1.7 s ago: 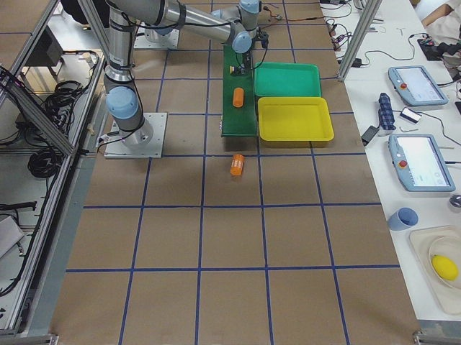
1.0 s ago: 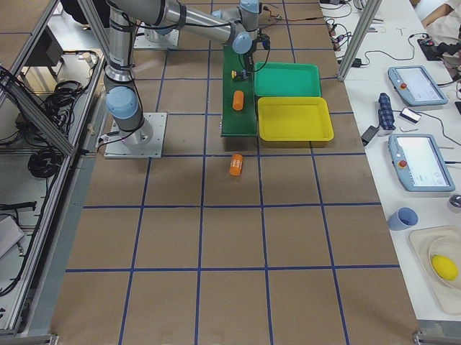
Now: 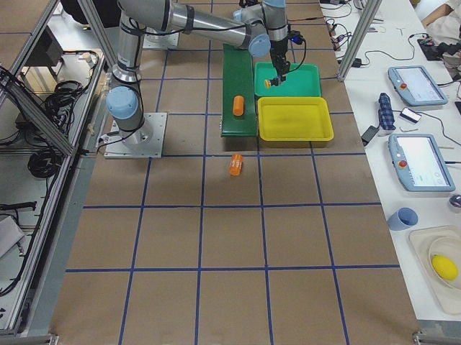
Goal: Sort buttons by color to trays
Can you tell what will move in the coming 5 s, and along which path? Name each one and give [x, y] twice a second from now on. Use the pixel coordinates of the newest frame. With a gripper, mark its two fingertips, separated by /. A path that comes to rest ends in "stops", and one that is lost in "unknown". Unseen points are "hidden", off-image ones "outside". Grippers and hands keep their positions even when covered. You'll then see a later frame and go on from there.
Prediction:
yellow push button: [272, 83] [284, 100] [291, 111] [286, 113] stops
yellow push button: hidden hidden [244, 47] hidden hidden hidden [241, 58] [241, 59] [241, 61] [242, 63] [243, 65]
plain orange cylinder: [238, 106] [238, 108] [238, 111] [238, 113] [238, 116] [238, 119] [239, 122] [239, 125] [236, 132] [227, 147] [224, 152]
robot's left gripper: [243, 15]/[254, 20] [242, 16]/[254, 20] [242, 15]/[254, 19] [241, 16]/[253, 20] [242, 18]/[252, 21] [246, 17]/[250, 19] [249, 10]/[253, 12] [252, 8]/[253, 11] [248, 18]/[248, 22] [242, 25]/[241, 28] [241, 25]/[240, 29]
robot's right gripper: [280, 77]/[283, 80] [291, 97]/[294, 100] [290, 98]/[297, 106] [287, 83]/[295, 92] [273, 60]/[279, 69] [255, 47]/[258, 58] [249, 48]/[249, 60] [248, 49]/[247, 62] [245, 55]/[244, 67] [243, 56]/[242, 68] [243, 61]/[243, 68]

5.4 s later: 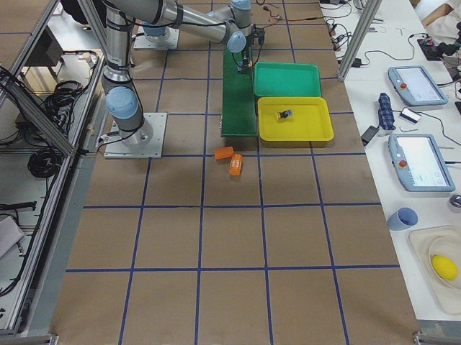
yellow push button: [244, 67] [259, 76] [274, 84] [279, 104] [282, 124] stops
green push button: hidden hidden hidden hidden [241, 38] [241, 40] [241, 42] hidden hidden [241, 47] [241, 49]
robot's left gripper: [245, 16]/[242, 23] outside/[247, 1] outside/[248, 4] [248, 3]/[248, 9] [247, 7]/[247, 14] [247, 12]/[247, 14] [249, 5]/[248, 7] [247, 0]/[247, 3] [243, 14]/[243, 16] [241, 21]/[241, 23] [242, 26]/[242, 28]
robot's right gripper: [246, 64]/[246, 68] [254, 62]/[255, 66] [275, 79]/[277, 82] [284, 113]/[288, 116] [287, 121]/[291, 125] [287, 117]/[290, 121] [283, 113]/[289, 122] [283, 102]/[292, 115] [274, 81]/[283, 94] [263, 66]/[273, 79] [262, 64]/[272, 77]

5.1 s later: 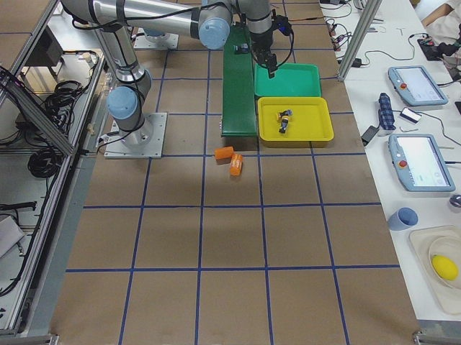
green push button: [241, 50] [241, 51] [241, 53] [241, 55] [241, 57] [241, 59] [241, 61] [241, 63] [242, 65] [242, 68] [246, 67]
robot's left gripper: [242, 26]/[242, 28] [242, 18]/[241, 24] outside/[240, 5] outside outside outside/[220, 1] outside outside stops
robot's right gripper: [262, 64]/[272, 77] [260, 64]/[269, 76] [255, 60]/[260, 74] [253, 55]/[256, 68] [249, 45]/[249, 59] [249, 44]/[248, 57] [253, 42]/[253, 56] [252, 50]/[252, 61] [249, 53]/[249, 65] [243, 63]/[244, 74] [245, 68]/[246, 73]

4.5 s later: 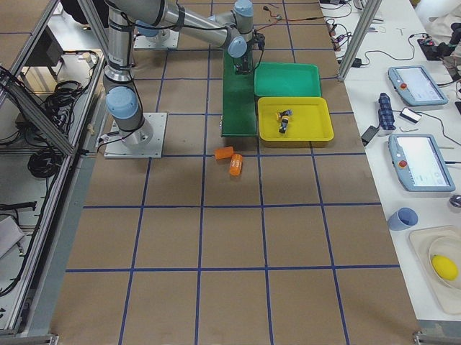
green push button: [242, 68] [247, 66] [252, 65] [263, 67] [271, 71] [276, 80] [281, 89] stops
green push button: hidden hidden hidden hidden [240, 53] [240, 55] [240, 57] [240, 59] [239, 60] [237, 62] [236, 64]
robot's right gripper: [243, 63]/[244, 74] [245, 68]/[246, 73] [255, 63]/[256, 68] [267, 60]/[270, 65] [276, 66]/[279, 70] [283, 71]/[286, 76] [276, 62]/[282, 73] [254, 60]/[256, 71] [244, 57]/[244, 69] [247, 52]/[248, 64] [239, 57]/[240, 68]

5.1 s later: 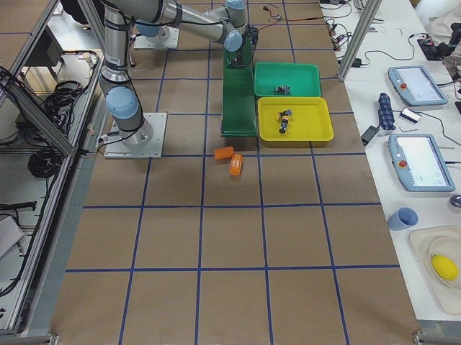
green push button: [236, 64] [236, 67] [238, 67] [247, 64] [258, 60] [268, 61] [277, 74] [279, 78] stops
robot's right gripper: [238, 57]/[239, 69] [235, 64]/[235, 68] [237, 65]/[237, 69] [244, 55]/[244, 59] [260, 53]/[261, 56] [279, 62]/[281, 66] [282, 66]/[286, 74] [286, 62]/[291, 73] [281, 53]/[285, 65] [255, 40]/[257, 53] [234, 37]/[236, 50]

